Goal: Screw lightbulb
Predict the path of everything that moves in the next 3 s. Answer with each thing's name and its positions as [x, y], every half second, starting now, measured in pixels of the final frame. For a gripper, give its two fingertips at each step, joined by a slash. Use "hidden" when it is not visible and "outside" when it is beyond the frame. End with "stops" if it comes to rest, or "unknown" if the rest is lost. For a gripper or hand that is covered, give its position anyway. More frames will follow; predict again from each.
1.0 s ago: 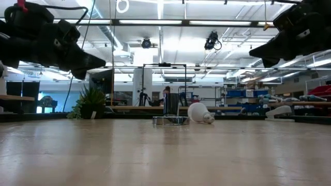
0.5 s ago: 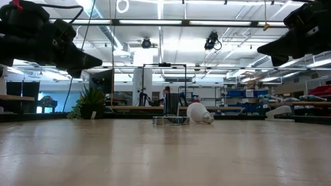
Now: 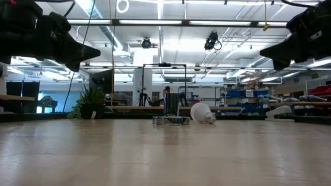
robot's left gripper: [100, 54]/[100, 54] [101, 42]/[101, 42] [100, 54]/[100, 54] [101, 62]/[101, 62] [100, 66]/[100, 66] stops
robot's right gripper: [261, 53]/[260, 53] [259, 49]/[259, 49] [259, 55]/[259, 55] [255, 61]/[254, 62] stops

